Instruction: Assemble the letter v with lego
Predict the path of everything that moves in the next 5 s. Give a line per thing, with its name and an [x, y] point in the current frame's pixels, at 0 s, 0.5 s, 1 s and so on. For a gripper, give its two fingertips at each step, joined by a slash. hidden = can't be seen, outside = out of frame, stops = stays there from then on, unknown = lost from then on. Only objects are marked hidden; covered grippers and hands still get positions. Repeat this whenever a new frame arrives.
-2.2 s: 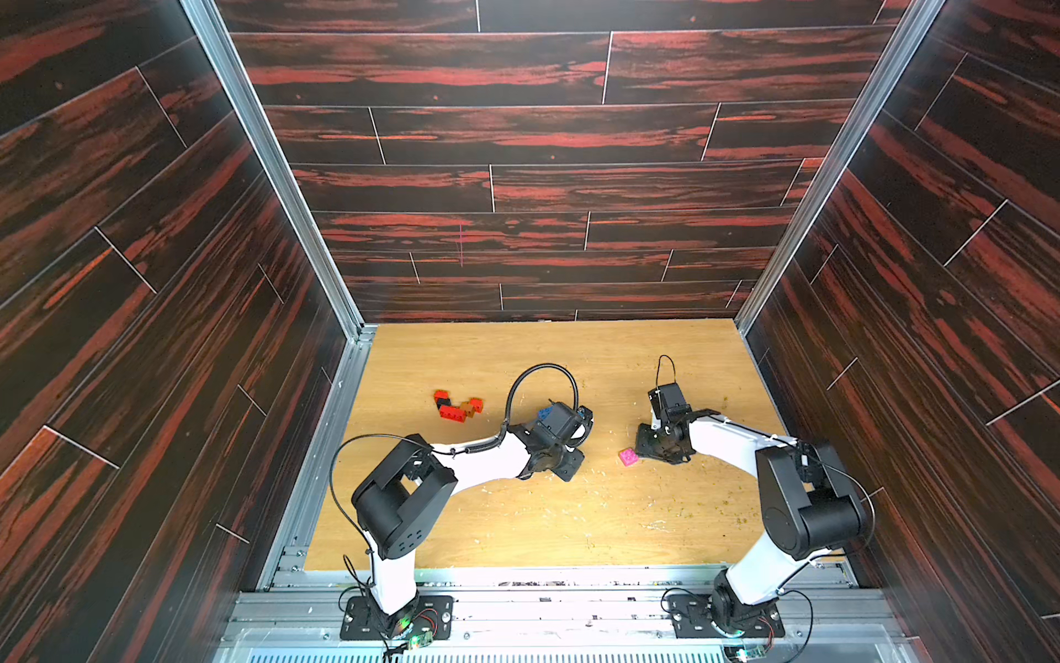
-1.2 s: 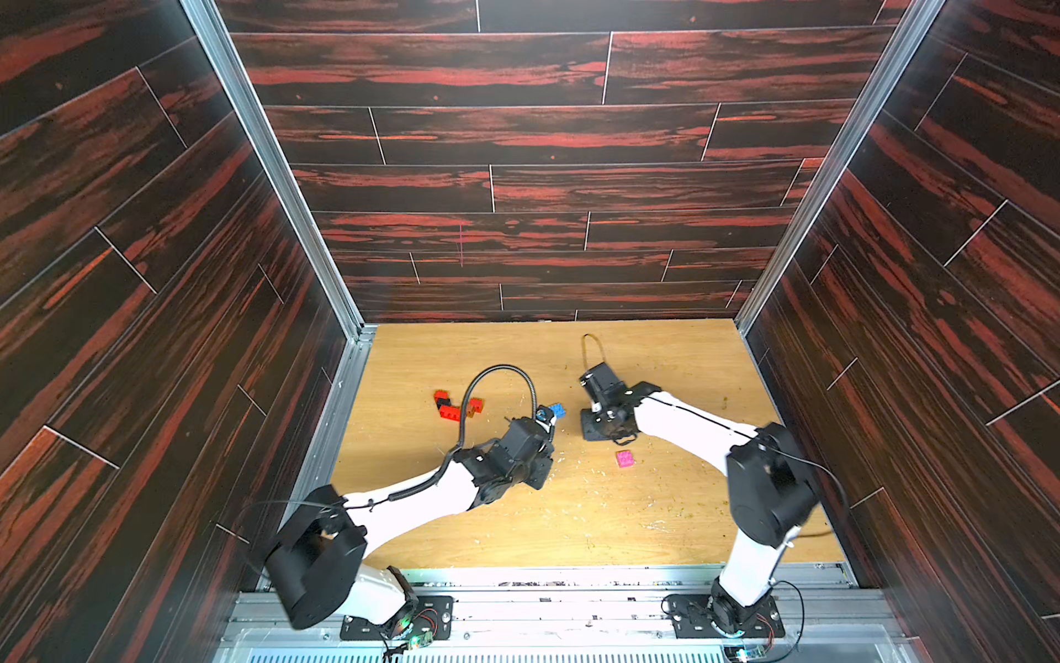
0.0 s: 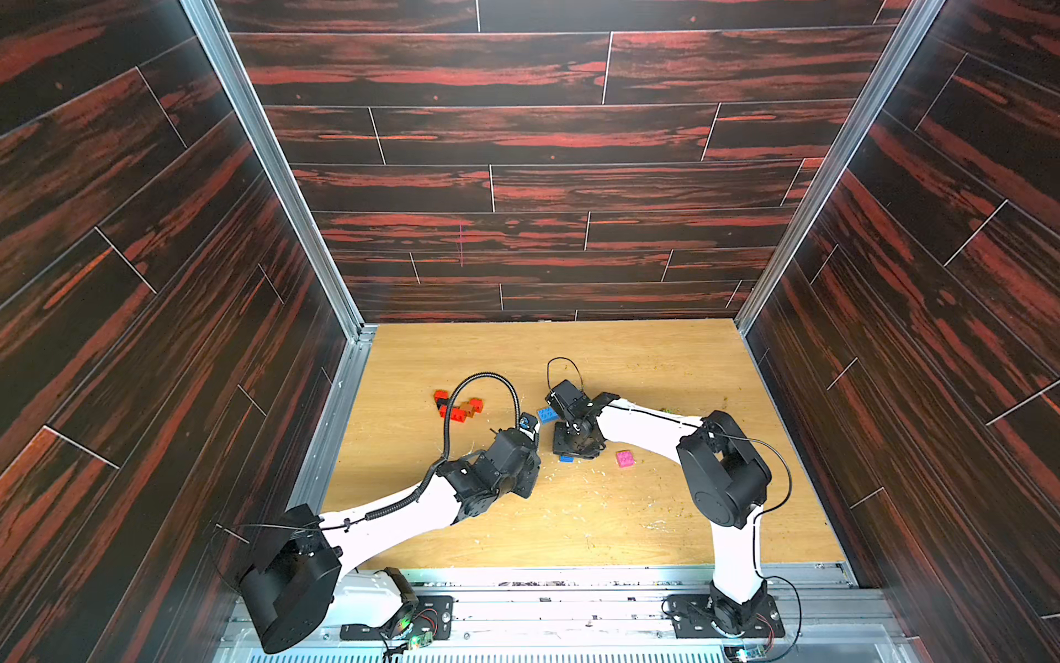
robot's left gripper: [522, 459]/[535, 465] [526, 463]/[538, 469] [552, 459]/[565, 464] [564, 453]/[577, 456] [559, 455]/[572, 458] [559, 457]/[572, 460] [565, 457]/[577, 464] [558, 449]/[569, 457] stops
robot's right gripper: [559, 449]/[577, 452] [565, 417]/[599, 425] [616, 433]/[651, 441] [616, 438]/[651, 444] [614, 441]/[649, 447] stops

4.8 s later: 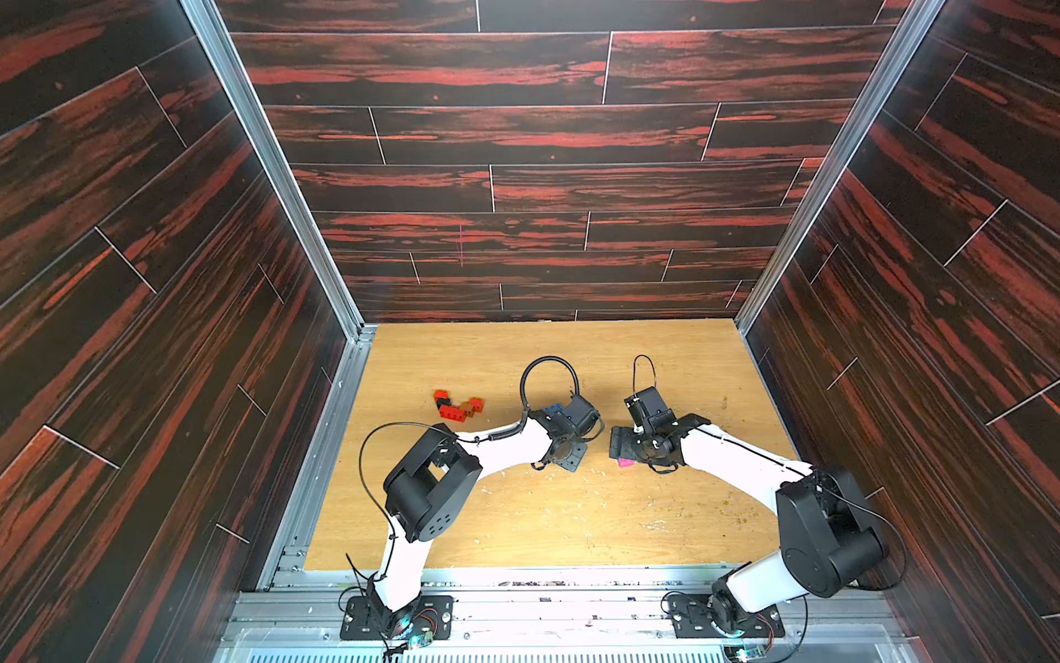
robot's left gripper: [559, 450]/[571, 456] [554, 447]/[573, 459] [549, 452]/[569, 463] [555, 449]/[574, 459] [560, 447]/[574, 455] [561, 447]/[574, 453] [558, 445]/[570, 451] [526, 416]/[538, 422] [530, 411]/[539, 419] stops
robot's right gripper: [612, 447]/[646, 453] [611, 448]/[646, 454] [611, 449]/[645, 455] [612, 451]/[646, 457] [612, 451]/[646, 457] [611, 451]/[645, 457] [610, 452]/[644, 456] [597, 450]/[629, 450] [588, 449]/[621, 447] stops

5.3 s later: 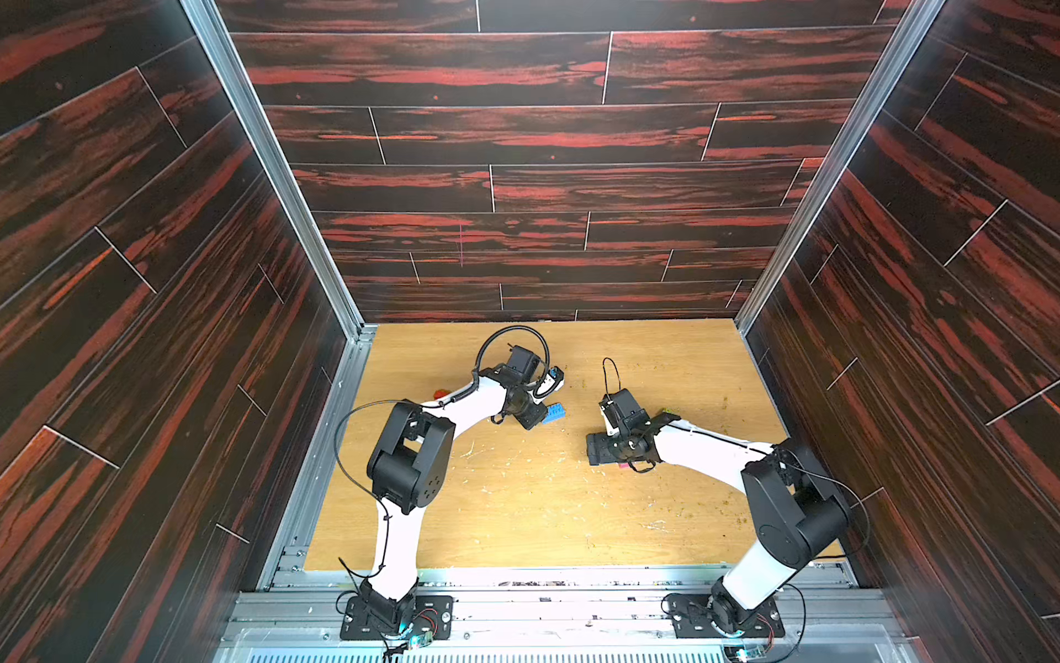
robot's left gripper: [534, 409]/[542, 418] [536, 410]/[543, 418] [538, 413]/[547, 421] [545, 419]/[553, 427] [544, 417]/[551, 425] [541, 407]/[549, 416] [538, 412]/[545, 421] [539, 416]/[547, 424] [545, 422]/[554, 430] stops

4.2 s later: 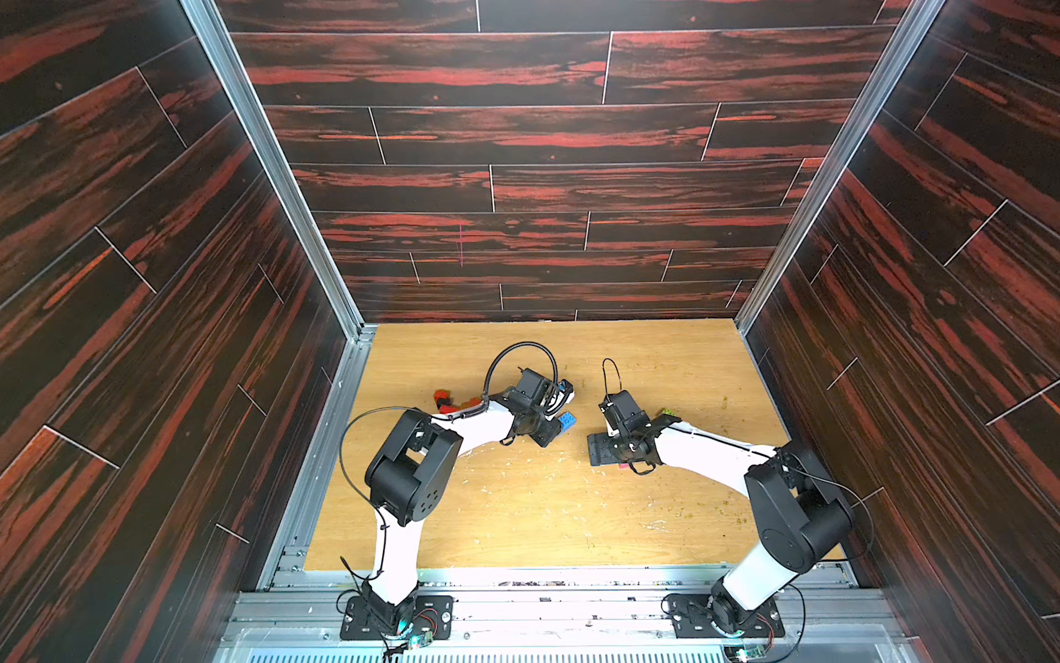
robot's left gripper: [550, 426]/[559, 435] [550, 427]/[559, 435] [546, 429]/[556, 436] [545, 428]/[555, 435] [530, 428]/[560, 449] [521, 413]/[552, 432] [504, 395]/[537, 410] [497, 400]/[532, 412] [503, 414]/[540, 421] stops
robot's right gripper: [590, 453]/[623, 450] [591, 452]/[624, 449] [591, 451]/[624, 448] [591, 452]/[624, 449] [591, 452]/[624, 449] [594, 455]/[628, 452] [600, 454]/[638, 451] [607, 458]/[642, 456] stops

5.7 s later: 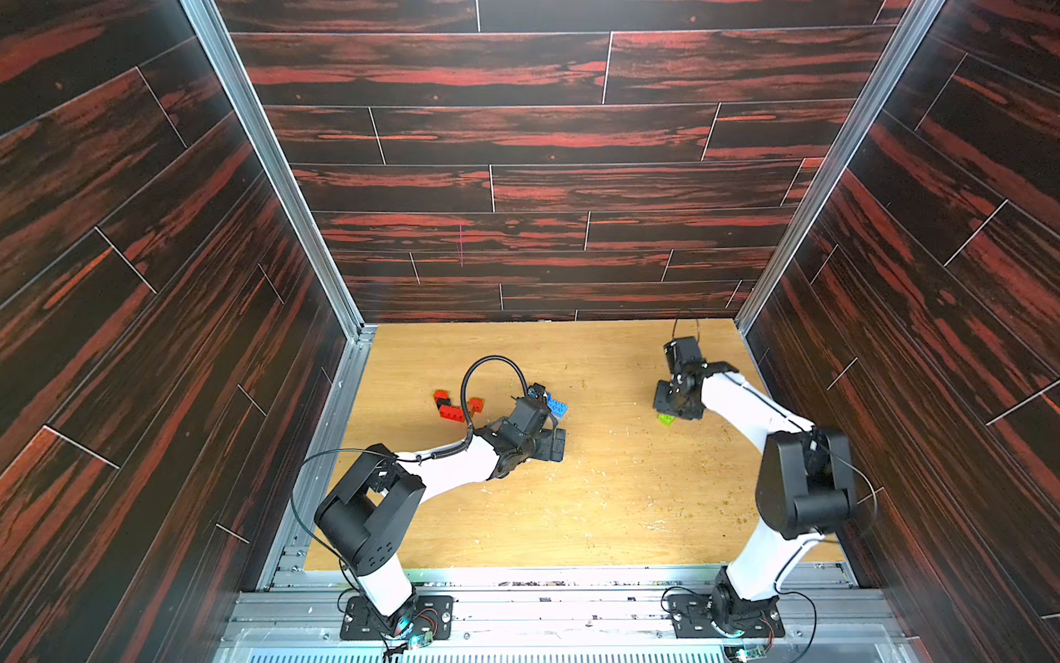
lime green lego brick: [666, 416] [666, 416] [662, 421] [654, 431] [634, 452] [633, 451] hidden hidden hidden hidden hidden
robot's left gripper: [525, 432]/[562, 439] [524, 437]/[561, 444] [522, 438]/[560, 444] [515, 441]/[553, 446] [511, 443]/[549, 447] [501, 451]/[540, 453] stops
robot's right gripper: [663, 407]/[675, 410] [681, 402]/[693, 406] [674, 409]/[686, 412] [648, 422]/[660, 425] [603, 438]/[615, 440] [579, 430]/[591, 432] [622, 458]/[635, 458] [632, 461]/[645, 462] stops

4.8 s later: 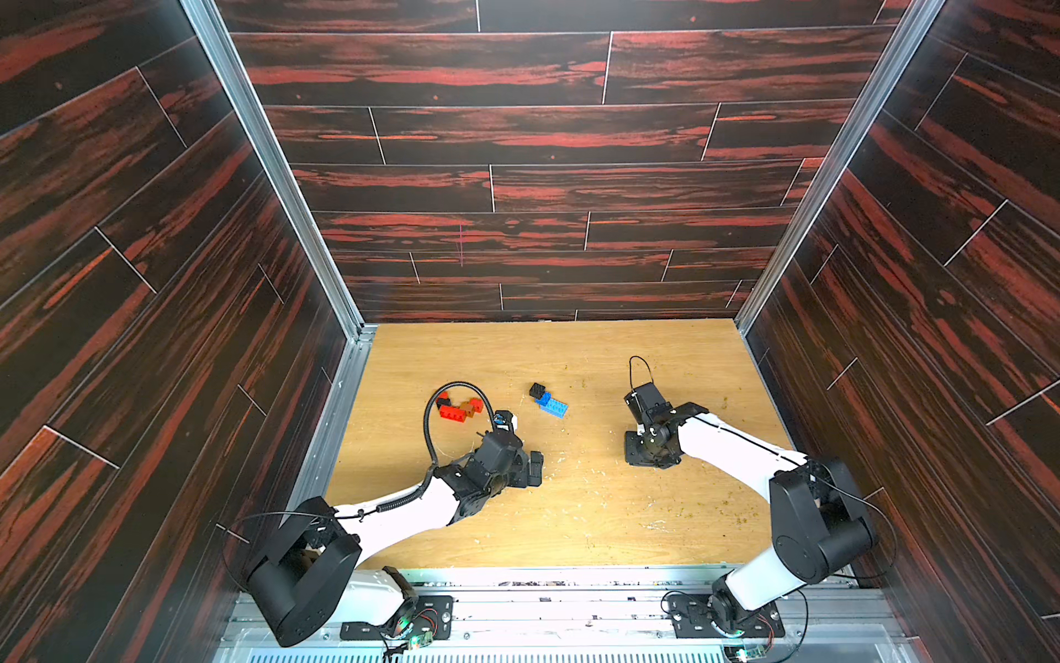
robot's right gripper: [631, 458]/[644, 459] [628, 454]/[641, 455] [628, 455]/[641, 456] [628, 457]/[641, 458] [629, 457]/[642, 458] [629, 457]/[642, 457] [629, 460]/[641, 461] [630, 467]/[642, 468] [630, 463]/[642, 464] [619, 437]/[631, 437] [577, 444]/[588, 441]

